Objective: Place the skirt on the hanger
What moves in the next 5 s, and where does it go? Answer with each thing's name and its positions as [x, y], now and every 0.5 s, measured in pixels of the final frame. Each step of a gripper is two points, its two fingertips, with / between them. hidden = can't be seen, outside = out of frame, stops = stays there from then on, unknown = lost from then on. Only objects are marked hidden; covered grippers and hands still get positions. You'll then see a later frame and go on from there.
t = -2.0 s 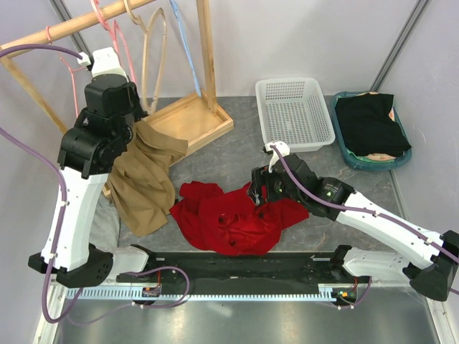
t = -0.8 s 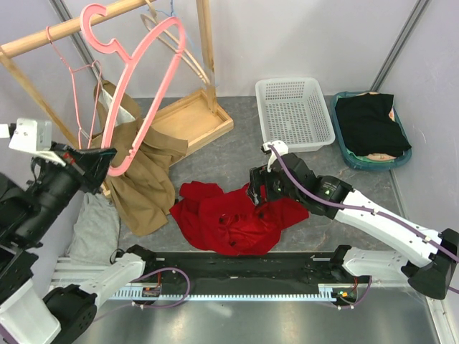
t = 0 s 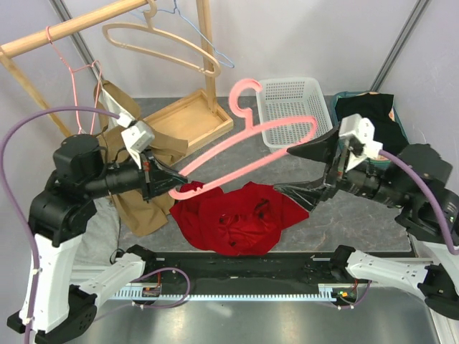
pink plastic hanger: [245, 145] [255, 185] [267, 193] [287, 204] [310, 220] [310, 227] [290, 222] [272, 215] [268, 211] [270, 210] [278, 218]
red skirt: [235, 218] [235, 218] [235, 218] [235, 218] [235, 218] [235, 218] [231, 217] [229, 215] [230, 202] [230, 195] [227, 211]
robot's left gripper: [187, 178]/[187, 178] [187, 210]/[187, 210] [190, 203]/[190, 204] [194, 192]/[205, 202] [207, 212]/[220, 222] [214, 210]/[220, 213] [218, 202]/[218, 202] [234, 197]/[234, 197] [241, 193]/[254, 204] [219, 166]/[237, 185] [246, 174]/[254, 202]
robot's right gripper: [273, 181]/[285, 148] [257, 180]/[267, 145] [255, 182]/[255, 182] [275, 195]/[275, 195] [299, 204]/[299, 204] [297, 217]/[297, 217] [282, 217]/[282, 217] [259, 201]/[259, 201] [260, 197]/[260, 197] [264, 197]/[264, 197] [271, 204]/[271, 204]

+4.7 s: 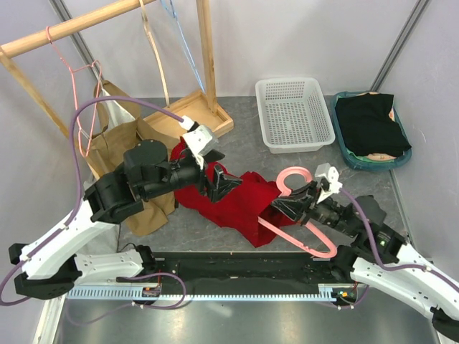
pink plastic hanger: [274, 211] [281, 224] [280, 225] [234, 185] [227, 176] [224, 177] [216, 184] [211, 186] [218, 185] [230, 184] [237, 185]
red skirt: [229, 195] [224, 226] [224, 232] [210, 221] [200, 217] [197, 217] [194, 217] [197, 209] [208, 208] [222, 201] [232, 203]
robot's left gripper: [226, 157]/[242, 180] [251, 200]/[251, 224] [248, 224]/[248, 224] [222, 194]/[223, 195] [211, 190]/[212, 191] [210, 195]/[211, 196] [201, 202]/[202, 202] [196, 208]/[197, 209] [199, 205]/[200, 206] [211, 204]/[212, 205] [215, 211]/[216, 212]
robot's right gripper: [269, 197]/[269, 197] [269, 214]/[269, 214] [267, 216]/[267, 216] [276, 191]/[297, 174] [269, 212]/[279, 208] [252, 207]/[264, 203] [256, 199]/[256, 199] [267, 153]/[267, 153] [276, 152]/[276, 152] [291, 140]/[291, 140] [292, 138]/[292, 138]

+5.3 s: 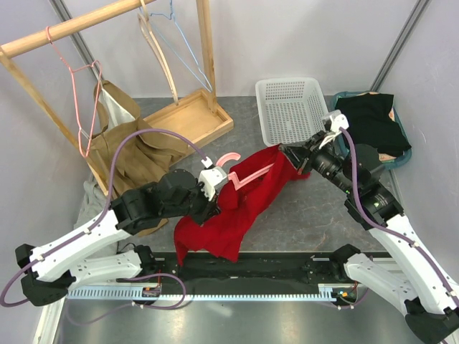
pink plastic hanger: [240, 186] [247, 188] [256, 198] [260, 205] [264, 206] [269, 205] [272, 207] [276, 208] [274, 200] [266, 184] [262, 183]
red skirt: [237, 204] [235, 206] [246, 214] [251, 221] [258, 222] [267, 221] [270, 222] [270, 219] [267, 209] [264, 197] [255, 198]
robot's left gripper: [219, 210]/[220, 211] [224, 206]/[225, 207] [233, 210]/[234, 211] [233, 214]/[233, 215] [227, 198]/[230, 209] [187, 183]/[209, 195] [201, 192]/[208, 195] [197, 184]/[197, 184] [187, 175]/[193, 176] [180, 155]/[198, 164] [187, 150]/[203, 167]
robot's right gripper: [281, 146]/[281, 146] [277, 177]/[277, 176] [271, 188]/[278, 173] [258, 200]/[260, 190] [254, 200]/[254, 200] [262, 200]/[262, 200] [266, 203]/[266, 203] [271, 203]/[271, 203] [270, 197]/[270, 197] [259, 177]/[259, 177] [257, 175]/[257, 175]

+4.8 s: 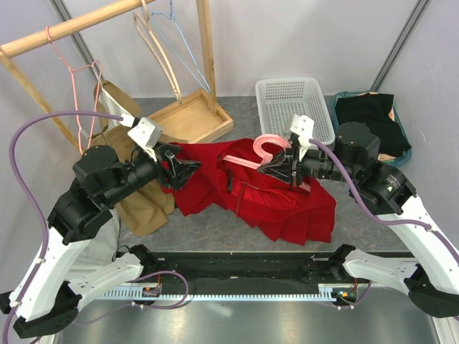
pink plastic hanger: [264, 176] [260, 196] [260, 205] [254, 200] [223, 181] [178, 148] [140, 106] [103, 64] [105, 53] [113, 52] [115, 53]
red skirt: [255, 188] [253, 214] [248, 223] [245, 222] [225, 208] [192, 183] [163, 152] [135, 120] [133, 110] [137, 106] [136, 106]
robot's left gripper: [184, 148]/[201, 162] [211, 171]/[218, 193] [220, 202]/[220, 213] [219, 205]/[219, 207] [197, 195]/[198, 196] [158, 187]/[160, 187] [144, 147]/[146, 147] [116, 99]/[119, 99] [116, 79]/[118, 79] [116, 82]/[132, 75] [118, 123]/[148, 116]
robot's right gripper: [259, 166]/[259, 166] [255, 190]/[255, 190] [255, 198]/[255, 198] [254, 199]/[254, 197] [249, 181]/[261, 156] [258, 183]/[275, 163] [257, 189]/[273, 172] [257, 190]/[274, 173] [255, 190]/[272, 174] [253, 190]/[270, 175] [262, 180]/[284, 170]

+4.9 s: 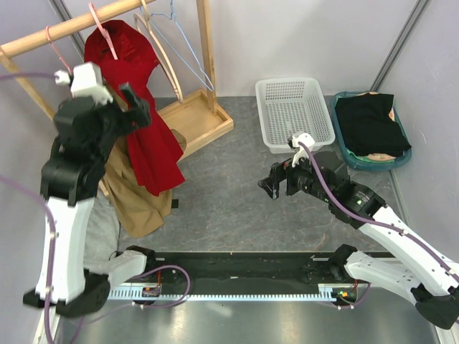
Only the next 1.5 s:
robot's left gripper: [116, 111]/[146, 103] [132, 193]/[157, 187] [145, 212]/[166, 207] [144, 212]/[166, 207]
robot's right gripper: [260, 182]/[281, 170] [283, 182]/[307, 177] [304, 188]/[328, 188] [305, 187]/[330, 188]

